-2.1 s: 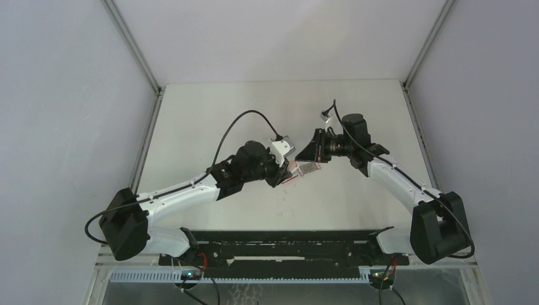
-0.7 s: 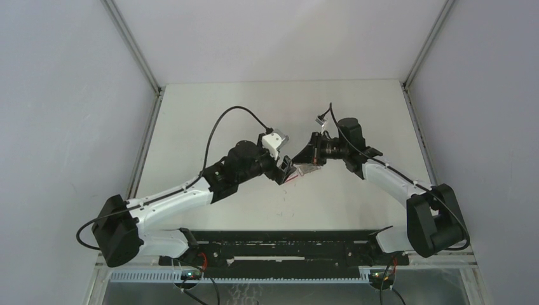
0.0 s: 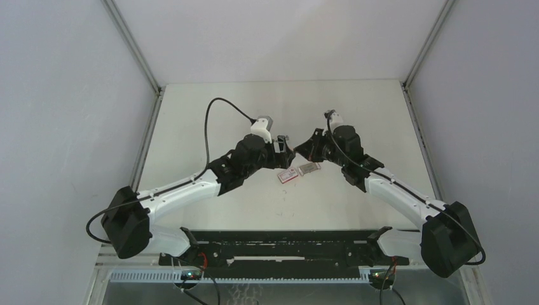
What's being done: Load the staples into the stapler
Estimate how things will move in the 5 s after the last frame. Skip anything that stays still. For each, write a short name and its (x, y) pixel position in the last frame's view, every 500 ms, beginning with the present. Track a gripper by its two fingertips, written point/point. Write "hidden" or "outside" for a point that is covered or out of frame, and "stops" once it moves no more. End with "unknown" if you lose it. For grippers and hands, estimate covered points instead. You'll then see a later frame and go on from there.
robot's left gripper: (275, 152)/(294, 154) (278, 151)/(296, 151) (282, 151)/(295, 151) (282, 151)/(292, 151) (282, 149)/(288, 149) (273, 147)/(289, 145) (281, 153)/(297, 153) (289, 155)/(294, 155) stops

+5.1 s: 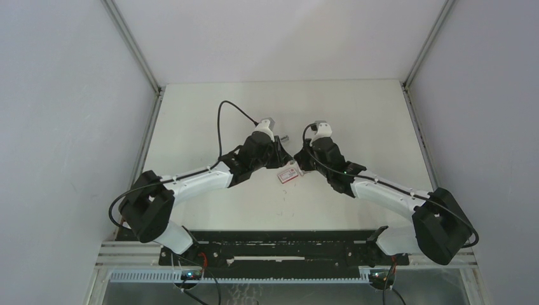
small pink stapler: (293, 162) (300, 165) (303, 162) (299, 169) (299, 170) (297, 172) (295, 172) (288, 169) (278, 164) (254, 153) (256, 154)
robot's left gripper: (285, 157)/(289, 157) (281, 157)/(284, 157) (279, 157)/(292, 168) (291, 164)/(300, 176) (297, 170)/(298, 171) (293, 169)/(295, 171) (289, 170)/(291, 172) (288, 163)/(291, 166) (278, 159)/(281, 161) (249, 146)/(252, 147) (253, 149)/(256, 150)
robot's right gripper: (299, 155)/(299, 155) (310, 157)/(310, 157) (309, 156)/(310, 156) (301, 166)/(302, 166) (301, 167)/(302, 166) (297, 167)/(299, 166) (297, 167)/(298, 167) (308, 170)/(308, 170) (311, 156)/(320, 159) (320, 159)/(330, 160) (320, 162)/(330, 163)

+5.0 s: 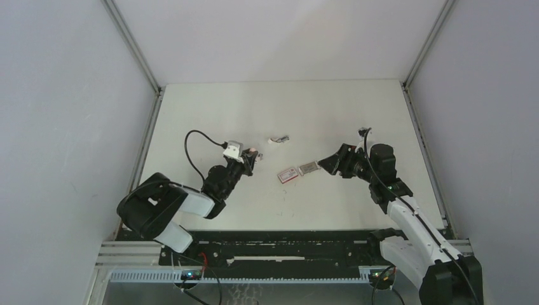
small pink stapler: (256, 154) (260, 158) (262, 162) stops
robot's left gripper: (253, 149)/(256, 150) (259, 157)/(261, 158) (256, 156)/(266, 160) (248, 152)/(263, 157) (215, 131)/(235, 128) (197, 141)/(221, 140) (195, 141)/(219, 140) (195, 142)/(219, 140) (195, 142)/(219, 141) (195, 142)/(218, 141) (200, 143)/(222, 142)
robot's right gripper: (320, 162)/(330, 163) (319, 161)/(330, 163) (320, 160)/(330, 162) (323, 161)/(335, 162) (317, 157)/(327, 157) (306, 159)/(312, 159) (309, 161)/(313, 162) (310, 163)/(313, 164) (310, 165)/(314, 165) (311, 164)/(311, 164) (308, 152)/(309, 152)

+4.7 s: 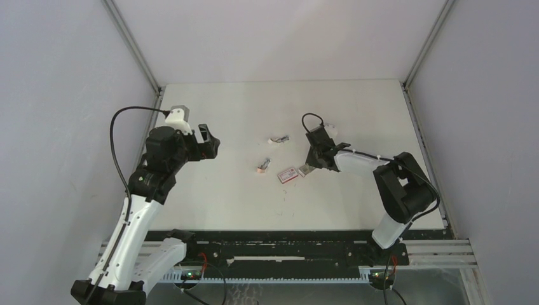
robot's left gripper: (195, 142)/(218, 140) (210, 146)/(232, 147) (216, 147)/(237, 147) (218, 147)/(238, 147) (218, 147)/(239, 147) (219, 147)/(239, 147) (230, 146)/(249, 147) (225, 147)/(245, 148) stops

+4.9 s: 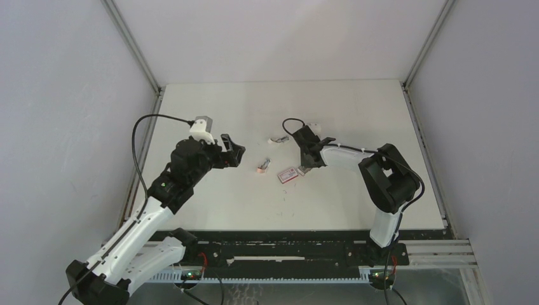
small staple strip: hidden hidden hidden hidden (288, 152) (288, 155) (287, 158) (286, 158) (286, 159) (287, 167) (287, 178)
robot's left gripper: (223, 147)/(243, 147) (242, 149)/(260, 152) (272, 151)/(283, 162) (283, 154)/(290, 164) (290, 156)/(293, 164) (292, 158)/(294, 164) (292, 159)/(294, 166) (292, 159)/(294, 166) (293, 162)/(293, 163) (291, 166)/(292, 167) (289, 184)/(290, 185)
robot's right gripper: (308, 164)/(310, 164) (308, 143)/(310, 143) (297, 140)/(299, 140) (291, 143)/(291, 142) (288, 149)/(288, 148) (287, 153)/(287, 152) (286, 155)/(286, 154) (285, 155)/(285, 154) (285, 156)/(285, 155) (290, 158)/(291, 151) (294, 165)/(297, 154)

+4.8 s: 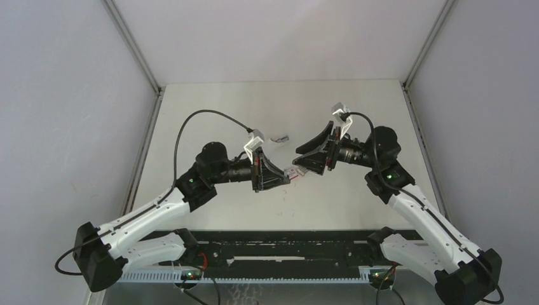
small staple strip: (287, 175) (287, 185) (286, 193) (286, 193) (286, 193) (287, 191) (294, 180) (302, 178) stops
robot's left gripper: (290, 178)/(290, 180) (289, 191)/(289, 193) (288, 197)/(288, 198) (288, 197)/(288, 198) (288, 197)/(288, 198) (285, 188)/(289, 201) (263, 176)/(278, 181) (276, 174)/(292, 175) (274, 172)/(292, 173) (266, 172)/(284, 175) (263, 171)/(282, 174)
robot's right gripper: (293, 160)/(296, 150) (290, 182)/(292, 172) (287, 187)/(287, 180) (284, 189)/(284, 185) (284, 191)/(284, 188) (284, 188)/(285, 187) (294, 175)/(295, 174) (305, 174)/(306, 172) stops

